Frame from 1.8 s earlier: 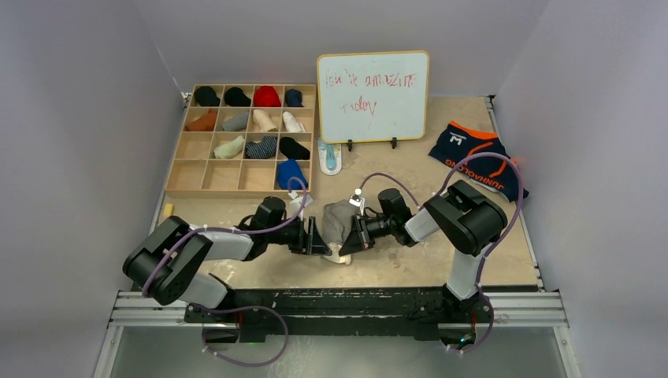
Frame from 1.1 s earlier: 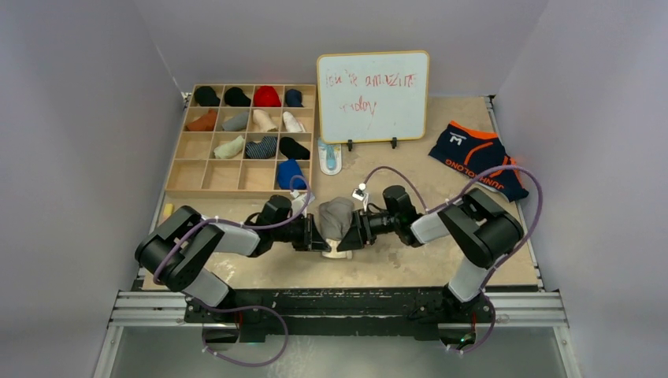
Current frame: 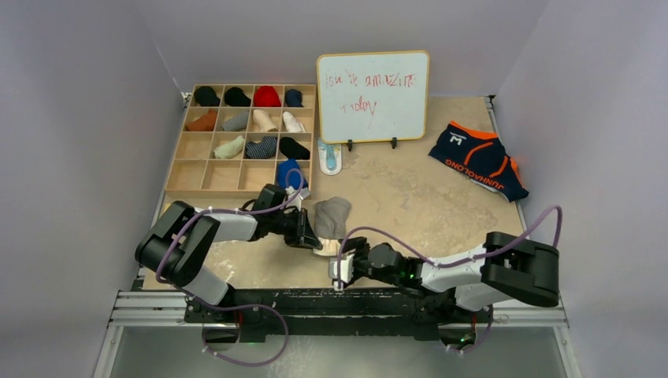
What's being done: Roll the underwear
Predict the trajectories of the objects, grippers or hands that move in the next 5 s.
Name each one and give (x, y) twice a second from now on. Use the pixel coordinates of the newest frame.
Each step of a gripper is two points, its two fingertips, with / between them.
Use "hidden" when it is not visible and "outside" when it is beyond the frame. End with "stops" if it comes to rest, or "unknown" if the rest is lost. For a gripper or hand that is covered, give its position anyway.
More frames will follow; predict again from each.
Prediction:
gray underwear with cream waistband: (331, 224) (330, 224) (330, 223) (327, 229) (323, 235) (322, 235) (325, 232) (325, 232) (327, 232) (334, 227) (335, 227)
robot's left gripper: (320, 247)/(321, 246) (320, 248)/(321, 247) (319, 246)/(321, 246) (312, 242)/(322, 239) (303, 236)/(316, 233) (298, 235)/(311, 233) (305, 241)/(316, 241) (308, 248)/(318, 248) (311, 245)/(318, 244) (319, 238)/(324, 237) (321, 236)/(326, 235)
robot's right gripper: (336, 260)/(337, 240) (331, 259)/(328, 246) (329, 250)/(329, 250) (327, 253)/(327, 253) (323, 256)/(323, 256) (325, 254)/(325, 253) (329, 248)/(329, 248) (328, 247)/(328, 247) (328, 247)/(328, 247) (328, 242)/(332, 241) (332, 239)/(332, 238)

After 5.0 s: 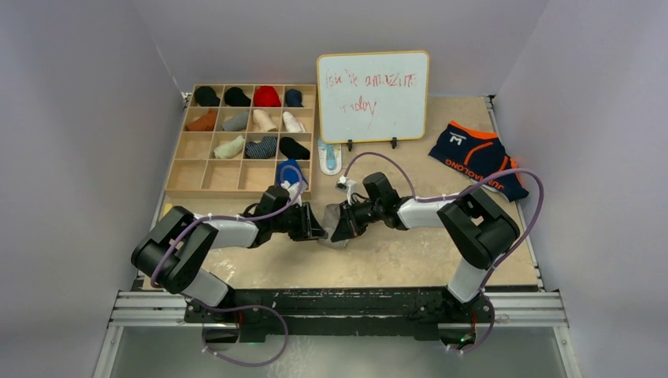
gray underwear with cream waistband: (335, 227) (331, 238) (333, 237) (334, 233) (336, 233) (338, 232) (338, 232) (336, 231) (325, 233) (314, 237) (315, 240)
robot's left gripper: (321, 236)/(326, 235) (310, 245)/(323, 243) (319, 245)/(326, 243) (323, 240)/(326, 239) (324, 239)/(327, 239) (324, 239)/(327, 239) (324, 239)/(326, 238) (322, 238)/(325, 238) (304, 239)/(313, 236) (296, 239)/(312, 235) (291, 250)/(308, 243)
robot's right gripper: (332, 239)/(332, 238) (329, 248)/(329, 248) (332, 247)/(333, 247) (331, 243)/(337, 241) (338, 247)/(344, 228) (336, 257)/(336, 243) (333, 250)/(334, 234) (334, 246)/(334, 237) (325, 244)/(326, 243) (317, 246)/(317, 246) (319, 248)/(319, 248)

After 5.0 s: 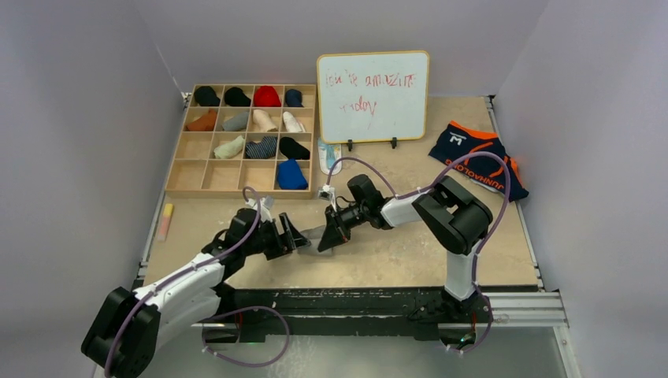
robot's left gripper: (292, 249)/(309, 242) (306, 244)/(310, 241) (308, 241)/(311, 240) (310, 240)/(314, 239) (312, 240)/(316, 239) (299, 239)/(313, 235) (294, 245)/(310, 239) (305, 250)/(318, 240) (311, 243)/(317, 235) (317, 236)/(321, 233) (317, 236)/(321, 233)
robot's right gripper: (319, 249)/(319, 248) (319, 251)/(321, 247) (324, 248)/(330, 234) (331, 255)/(332, 229) (324, 248)/(324, 241) (321, 244)/(321, 243) (322, 241)/(322, 240) (325, 240)/(325, 240) (325, 241)/(325, 240) (331, 248)/(334, 231) (327, 252)/(328, 235)

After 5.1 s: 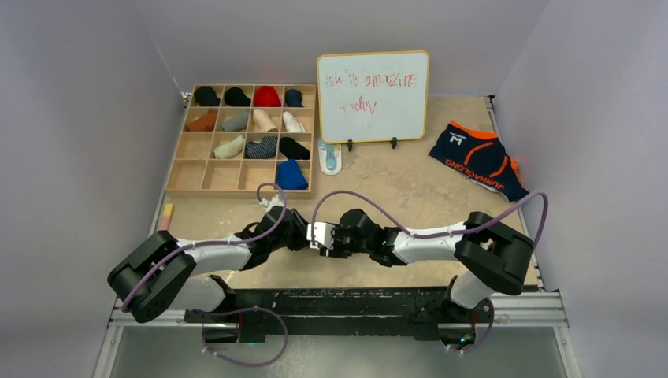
gray underwear with cream waistband: (322, 239) (319, 236) (320, 236) (320, 239) (317, 238) (312, 237) (303, 221) (277, 184) (240, 158) (212, 145) (201, 138)
robot's left gripper: (316, 236)/(320, 233) (308, 237)/(317, 229) (307, 240)/(318, 227) (312, 239)/(318, 225) (316, 237)/(321, 226) (313, 234)/(316, 230) (299, 216)/(303, 213) (276, 175)/(280, 172) (235, 152)/(239, 148) (208, 139)/(211, 134) (199, 133)/(202, 129)
robot's right gripper: (326, 247)/(327, 235) (322, 237)/(322, 237) (316, 237)/(316, 237) (316, 238)/(316, 238) (319, 236)/(319, 236) (322, 239)/(324, 237) (335, 225)/(344, 220) (347, 214)/(366, 207) (352, 210)/(377, 204) (352, 205)/(377, 198) (351, 204)/(376, 196)

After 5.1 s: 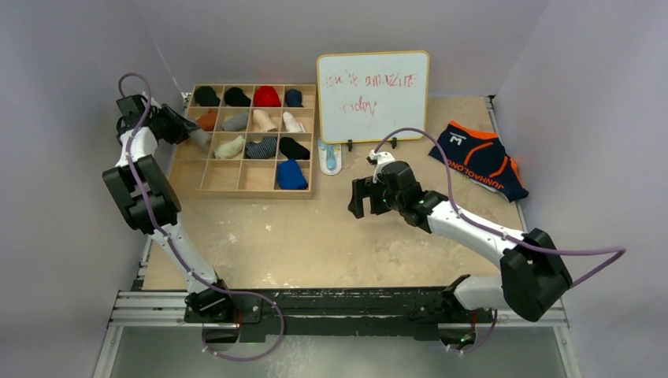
gray underwear with cream waistband: (198, 136) (197, 147) (196, 149) (196, 147) (196, 146) (196, 146) hidden (196, 146) stops
navy underwear with orange trim: (478, 160) (478, 160) (478, 160) (478, 160) (478, 160) (478, 160) (478, 160) (478, 160) (477, 161) (464, 162) (402, 153)
robot's left gripper: (195, 131)/(198, 127) (200, 149)/(203, 145) (199, 151)/(203, 147) (197, 154)/(209, 141) (187, 154)/(205, 137) (192, 141)/(214, 125) (271, 156)/(293, 150) (278, 178)/(300, 176) (280, 186)/(302, 184) (282, 190)/(303, 188) (288, 190)/(308, 189)
robot's right gripper: (350, 206)/(375, 198) (347, 207)/(371, 198) (346, 206)/(371, 197) (346, 203)/(370, 194) (346, 204)/(371, 195) (369, 179)/(397, 174) (433, 150)/(454, 158) (434, 144)/(452, 150) (439, 149)/(442, 150) (448, 135)/(448, 135) (422, 117)/(422, 117)

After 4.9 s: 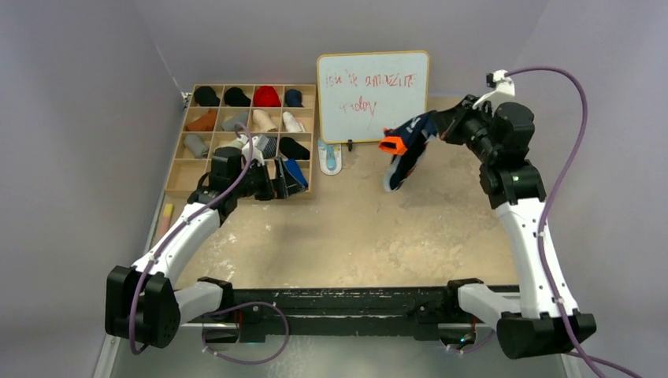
navy underwear with orange trim: (407, 147) (381, 183) (384, 179) (387, 175) (384, 176) (384, 178) (388, 188) (388, 205) (373, 220) (369, 214) (369, 215)
robot's left gripper: (284, 190)/(305, 188) (341, 220)/(361, 234) (361, 229)/(385, 243) (357, 220)/(380, 233) (364, 203)/(384, 216) (374, 216)/(381, 223) (373, 215)/(374, 216) (349, 240)/(350, 241) (330, 208)/(331, 208) (317, 186)/(333, 189) (335, 218)/(348, 223)
robot's right gripper: (432, 114)/(432, 114) (392, 130)/(392, 130) (392, 132)/(392, 132) (393, 131)/(393, 131) (395, 132)/(395, 132) (395, 133)/(395, 133) (403, 140)/(403, 140) (436, 171)/(436, 171) (410, 182)/(413, 183) (403, 169)/(424, 177) (398, 199)/(414, 205)

